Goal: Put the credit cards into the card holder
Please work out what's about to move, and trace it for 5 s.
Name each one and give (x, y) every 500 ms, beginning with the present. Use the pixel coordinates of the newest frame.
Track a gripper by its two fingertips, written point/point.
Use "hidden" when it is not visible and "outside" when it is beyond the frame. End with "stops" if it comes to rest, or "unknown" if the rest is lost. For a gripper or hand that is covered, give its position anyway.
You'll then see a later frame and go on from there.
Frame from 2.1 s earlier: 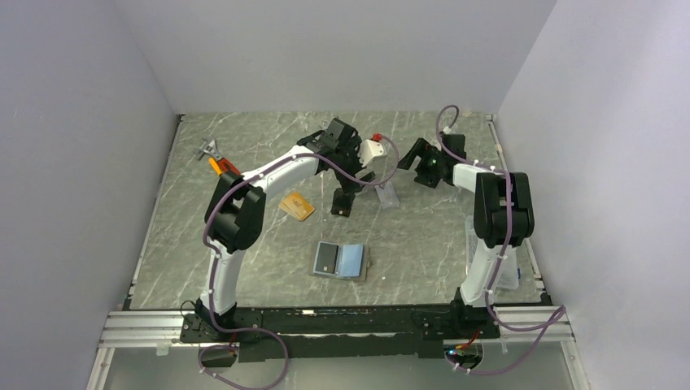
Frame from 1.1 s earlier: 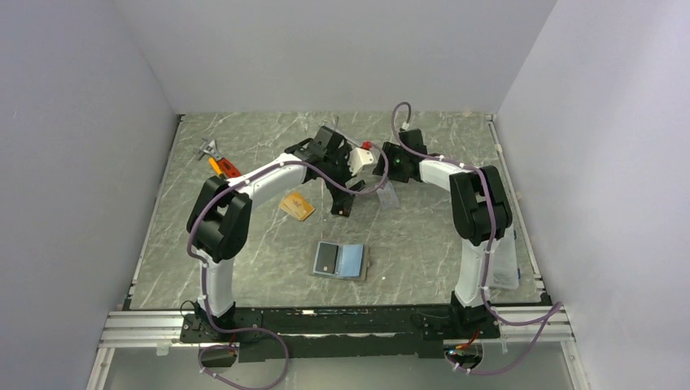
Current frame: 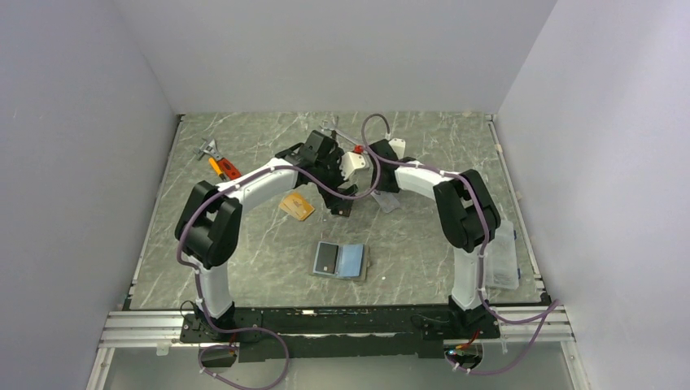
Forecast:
silver card with black stripe: (386, 200) (386, 204) (386, 209) (382, 214) stops
stack of silver cards: (386, 200) (386, 204) (386, 209) (382, 214) stops
robot's left gripper: (337, 179)/(346, 203) (338, 176)/(346, 201) (343, 182)/(351, 207) (349, 183)/(355, 208) (359, 185)/(362, 212) (363, 189)/(364, 215) (367, 187)/(367, 213) stops
robot's right gripper: (380, 188)/(390, 190) (376, 195)/(390, 199) (393, 195)/(404, 200) (389, 208)/(393, 210) (393, 208)/(400, 214) (385, 205)/(392, 213) stops

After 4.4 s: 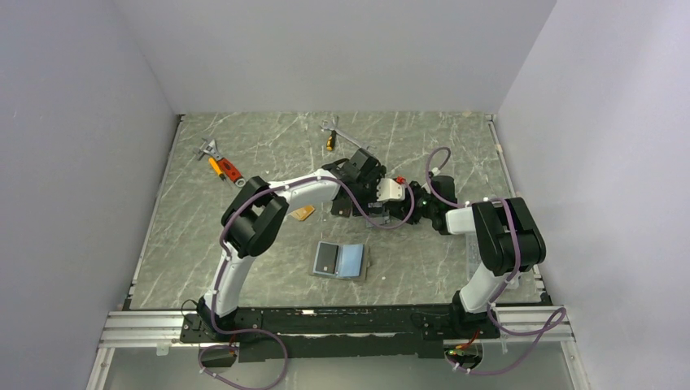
silver card with black stripe: (378, 218) (378, 218) (378, 218) (378, 218) (378, 218) (380, 210) (382, 198) (381, 192) (379, 188) (375, 191) (372, 196)
robot's left gripper: (370, 185)/(370, 212) (371, 186)/(371, 212) (372, 187)/(371, 213) (371, 187)/(371, 213) (371, 187)/(371, 213) (360, 186)/(364, 211) (364, 184)/(371, 197) (367, 205)/(372, 205) (373, 194)/(373, 193) stops
robot's right gripper: (384, 206)/(390, 212) (385, 207)/(391, 214) (390, 206)/(397, 212) (385, 208)/(391, 213) (382, 213)/(384, 215) (379, 210)/(380, 210) (384, 202)/(385, 202) (383, 196)/(383, 196) (382, 191)/(382, 191) (374, 196)/(375, 196) (373, 199)/(375, 200)

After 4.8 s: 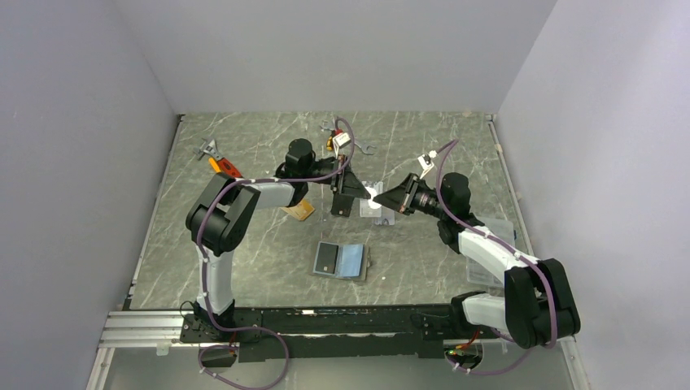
silver card with black stripe: (372, 195) (372, 199) (372, 203) (372, 202) (373, 200) (373, 199) (372, 199) (374, 202) (381, 219) (393, 253) (395, 259)
silver credit card: (372, 208) (373, 199) (373, 192) (373, 190) (373, 189) (375, 188) (379, 184) (376, 188) (375, 196) (382, 203) (383, 199)
robot's right gripper: (374, 198)/(374, 199) (370, 197)/(371, 198) (377, 196)/(378, 197) (372, 195)/(375, 197) (370, 201)/(373, 202) (375, 198)/(377, 199) (380, 195)/(382, 196) (386, 190)/(388, 191) (393, 198)/(393, 198) (394, 207)/(404, 212) (390, 201)/(397, 205)

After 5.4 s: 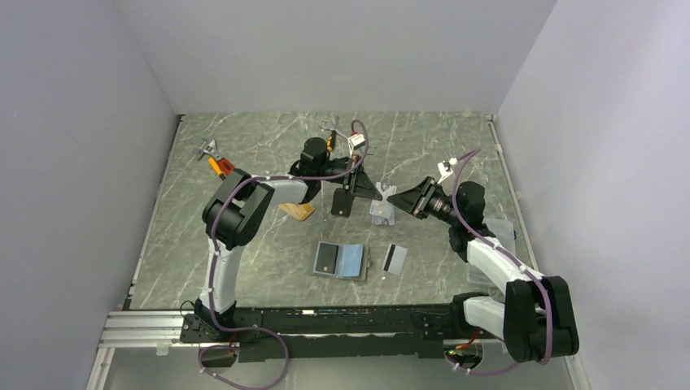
silver credit card: (383, 195) (383, 196) (371, 234) (367, 268) (369, 276) (369, 276) (368, 276) (359, 273) (346, 268) (339, 260) (344, 259)
robot's left gripper: (382, 198)/(382, 198) (379, 203)/(379, 202) (350, 201)/(359, 209) (328, 235)/(335, 258) (318, 239)/(323, 264) (319, 238)/(324, 262) (319, 236)/(324, 261) (320, 234)/(325, 259) (311, 225)/(313, 251) (327, 230)/(323, 258) (325, 241)/(319, 266)
robot's right gripper: (389, 197)/(390, 199) (384, 198)/(384, 198) (370, 225)/(370, 225) (369, 265)/(370, 265) (373, 271)/(373, 271) (373, 271)/(373, 271) (371, 270)/(371, 270) (362, 265)/(362, 266) (348, 261)/(348, 261) (342, 254)/(343, 254) (351, 256)/(351, 256)

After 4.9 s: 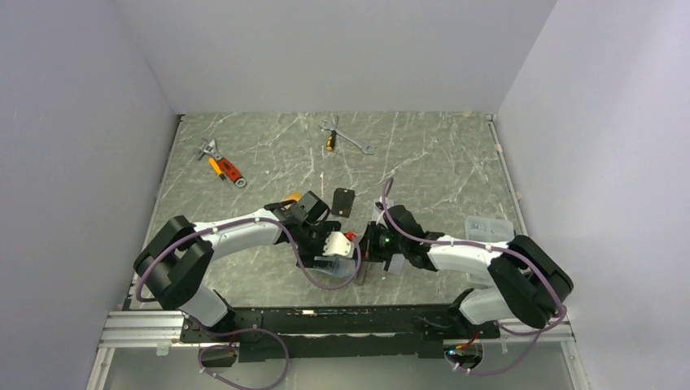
silver credit card: (344, 259) hidden hidden (343, 256) (342, 252) (350, 250) stops
robot's left gripper: (325, 242)/(319, 267) (324, 248)/(316, 273) (321, 256)/(312, 283) (325, 245)/(312, 274) (323, 253)/(310, 275) (330, 264)/(320, 286) (337, 245)/(326, 270) (333, 240)/(323, 260) (330, 253)/(319, 271) (326, 262)/(319, 272) (326, 262)/(319, 272)
robot's right gripper: (350, 256)/(350, 256) (351, 252)/(351, 252) (347, 246)/(347, 246) (345, 248)/(345, 248) (344, 247)/(345, 247) (353, 246)/(353, 246) (354, 246)/(354, 246) (358, 237)/(358, 237) (353, 246)/(353, 246) stops

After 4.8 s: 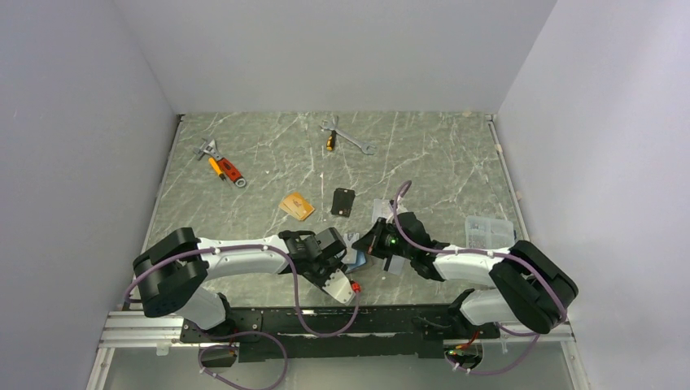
robot's left gripper: (326, 262)/(319, 272) (326, 262)/(319, 272) (327, 261)/(319, 273) (327, 262)/(319, 272) (327, 260)/(319, 272) (322, 247)/(315, 261) stops
robot's right gripper: (353, 244)/(353, 244) (354, 247)/(354, 247) (353, 250)/(353, 250) (351, 251)/(352, 251) (348, 253)/(348, 253) (345, 252)/(345, 252) (344, 252)/(344, 252) (337, 253)/(339, 254) (339, 252)/(352, 255) (329, 257)/(340, 258) (336, 259)/(339, 259)

